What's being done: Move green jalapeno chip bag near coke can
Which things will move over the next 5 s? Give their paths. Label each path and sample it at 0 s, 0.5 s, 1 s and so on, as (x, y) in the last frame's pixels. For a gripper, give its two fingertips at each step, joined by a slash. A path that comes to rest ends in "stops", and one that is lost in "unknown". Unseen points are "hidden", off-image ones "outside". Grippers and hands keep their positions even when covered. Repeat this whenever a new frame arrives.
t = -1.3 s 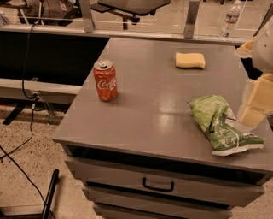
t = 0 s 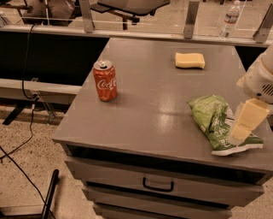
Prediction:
green jalapeno chip bag: (222, 125) (222, 123) (223, 121) (223, 118) (222, 116) (222, 114) (217, 103) (206, 89) (189, 80) (168, 79) (157, 80)
robot gripper with yellow fingers: (233, 142)/(239, 85) (228, 141)/(233, 98) (223, 141)/(227, 112) (219, 139)/(223, 121) (219, 136)/(223, 123) (220, 132)/(223, 124) (215, 121)/(218, 114) (205, 108)/(208, 102) (189, 98)/(192, 92) (169, 95)/(171, 89) (158, 95)/(161, 89)

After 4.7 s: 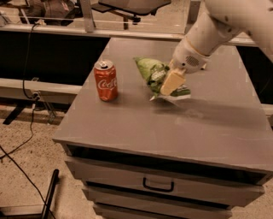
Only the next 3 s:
green jalapeno chip bag: (160, 79) (156, 80) (153, 81) (151, 82) (148, 86) stops
robot gripper with yellow fingers: (162, 95)/(164, 89) (157, 95)/(159, 89) (154, 95)/(157, 89) (154, 98)/(156, 85) (155, 106)/(158, 76) (163, 104)/(166, 70) (179, 100)/(178, 65)

